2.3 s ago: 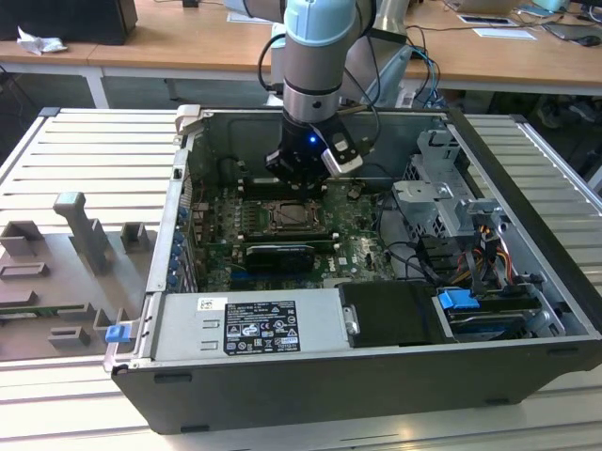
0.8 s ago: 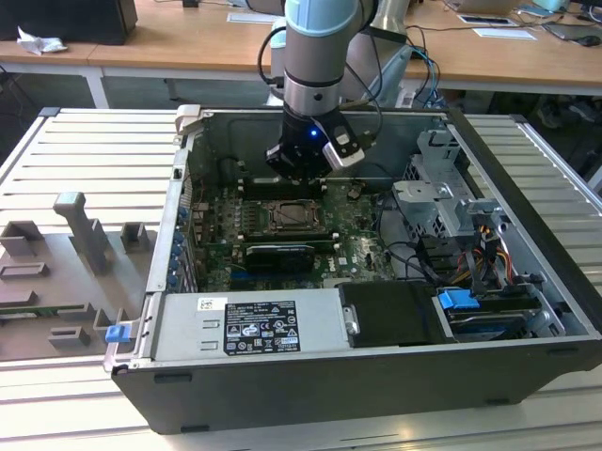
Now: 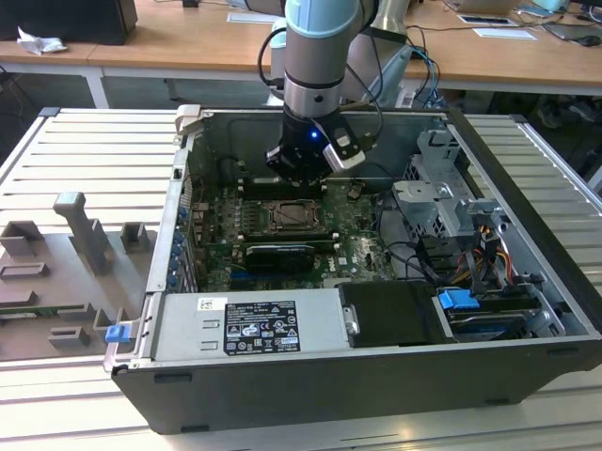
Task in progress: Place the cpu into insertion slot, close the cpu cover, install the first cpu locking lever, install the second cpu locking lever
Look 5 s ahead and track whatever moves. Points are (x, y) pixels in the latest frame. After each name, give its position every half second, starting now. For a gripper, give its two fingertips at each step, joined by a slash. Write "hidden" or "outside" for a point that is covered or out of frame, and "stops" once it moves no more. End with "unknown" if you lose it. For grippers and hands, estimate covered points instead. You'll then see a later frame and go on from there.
gripper: (304, 207)/(304, 207) (304, 207)/(304, 207) (305, 208)/(304, 208) (305, 209)/(304, 209) (305, 204)/(305, 204) (306, 198)/(306, 198) stops

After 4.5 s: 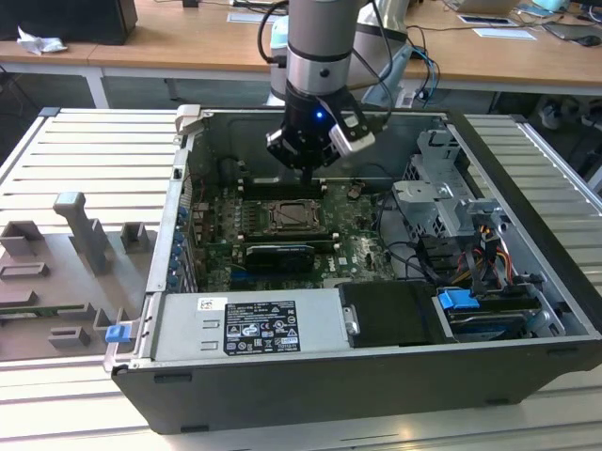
gripper: (308, 197)/(307, 197) (308, 197)/(308, 197) (310, 205)/(310, 205) (311, 212)/(310, 212) (311, 216)/(310, 216) (312, 221)/(311, 221) (313, 225)/(312, 225) (311, 225)/(311, 225) (310, 229)/(309, 229) (303, 231)/(302, 231) (294, 235)/(293, 235)

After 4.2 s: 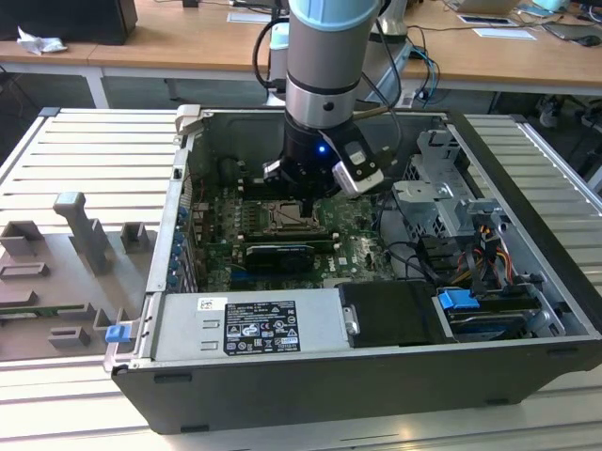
metal cpu locking lever: (293, 219) (292, 221) (291, 223) (291, 225) (290, 227) stops
gripper: (308, 230)/(308, 230) (301, 233)/(300, 233) (286, 239)/(285, 239) (281, 243)/(281, 243) (277, 241)/(277, 241) (276, 242)/(276, 242) (275, 244)/(275, 244) (272, 246)/(272, 246) stops

